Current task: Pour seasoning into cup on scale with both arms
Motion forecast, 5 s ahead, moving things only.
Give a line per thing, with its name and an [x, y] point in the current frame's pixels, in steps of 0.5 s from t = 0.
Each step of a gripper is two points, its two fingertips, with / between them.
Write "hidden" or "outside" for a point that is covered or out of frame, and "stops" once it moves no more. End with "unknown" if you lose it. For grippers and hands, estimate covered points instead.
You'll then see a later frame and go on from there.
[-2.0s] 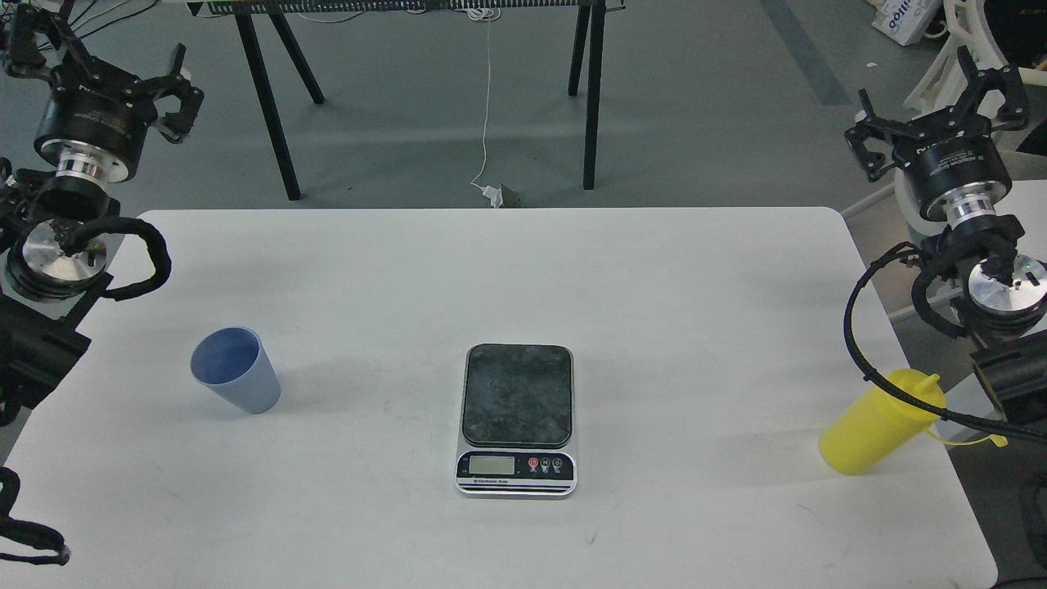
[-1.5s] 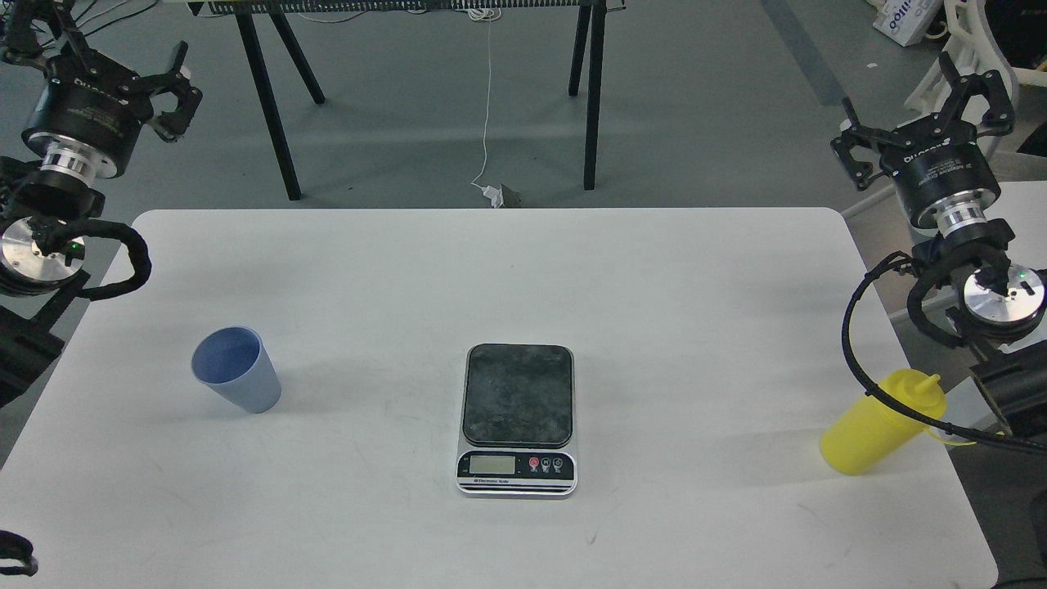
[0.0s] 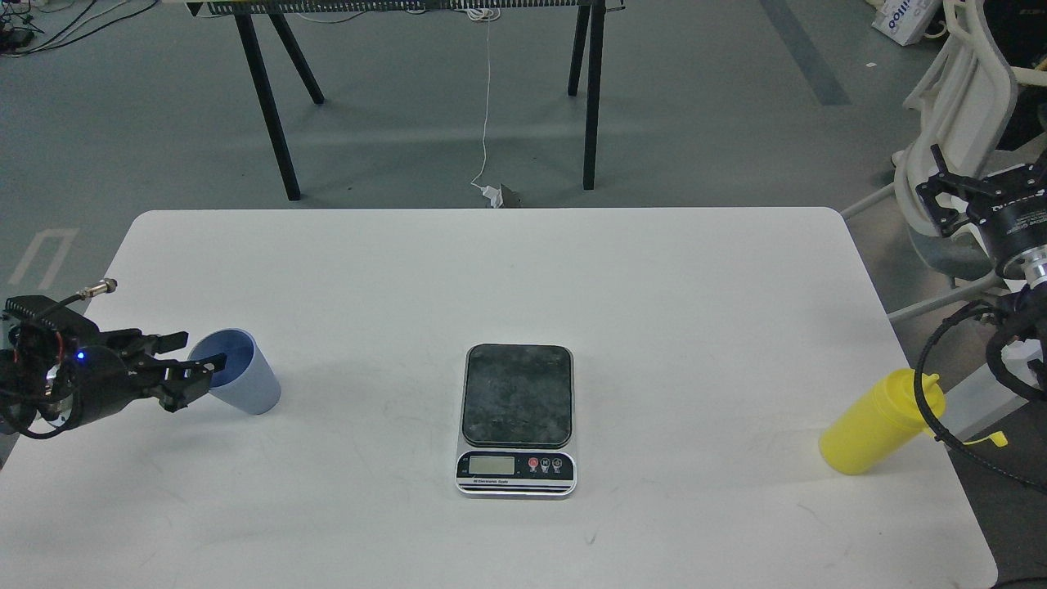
blue plastic cup: [236, 370] [277, 312] [447, 327] [496, 359] [522, 368] stops
robot's left gripper: [215, 354]/[202, 346] [247, 305]/[245, 304] [453, 292]/[451, 289] [508, 344]/[505, 340] [520, 353]/[509, 336] [536, 340]/[503, 298] [443, 5]/[450, 78] outside outside outside outside
robot's right gripper: [1042, 107]/[943, 142] [1041, 117]/[943, 151] outside/[965, 150] outside/[984, 161] outside/[986, 159] outside/[1008, 175] outside/[1016, 370] [951, 491]/[867, 502] [924, 461]/[842, 469] [931, 426]/[849, 434] [921, 393]/[864, 398]

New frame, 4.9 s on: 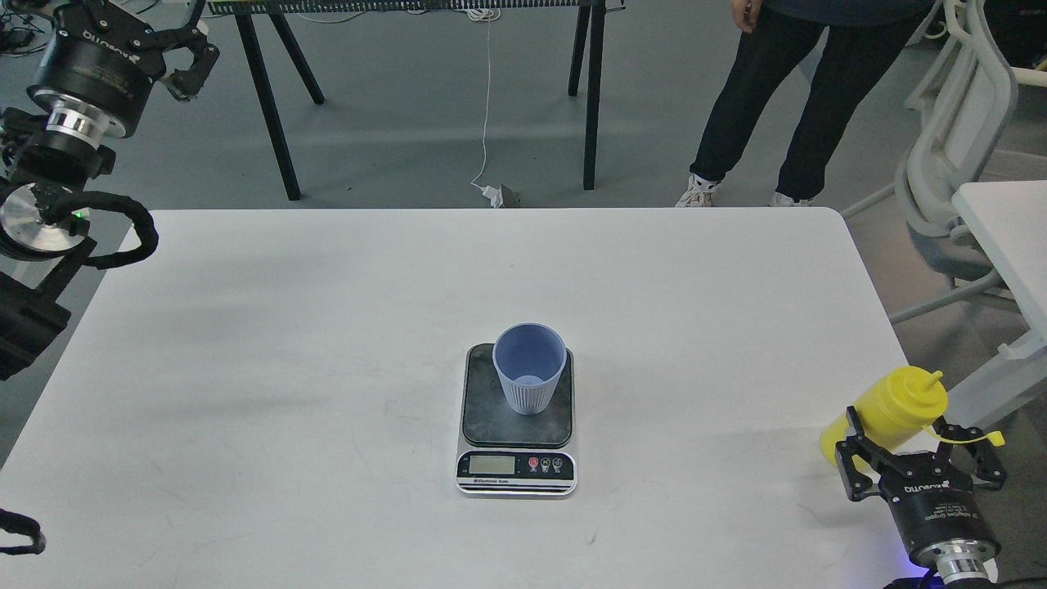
yellow squeeze bottle: [883, 419] [887, 355] [848, 79] [673, 141] [506, 206] [504, 242] [518, 220] [682, 133] [812, 150] [791, 294] [782, 352]
robot's left gripper: outside outside outside/[200, 3] [126, 16]/[214, 67] [122, 20]/[212, 69] [124, 19]/[212, 68] [119, 18]/[209, 67] [129, 17]/[218, 67] [121, 22]/[210, 71] [123, 31]/[211, 80] [128, 30]/[215, 79]
robot's right gripper: [923, 401]/[862, 407] [908, 324]/[880, 328] [847, 50]/[821, 73] [576, 96]/[583, 110] [492, 244]/[505, 236] [502, 285]/[513, 271] [496, 262]/[507, 252] [663, 99]/[662, 116] [818, 130]/[801, 147] [799, 277]/[776, 284] [815, 336]/[760, 346]

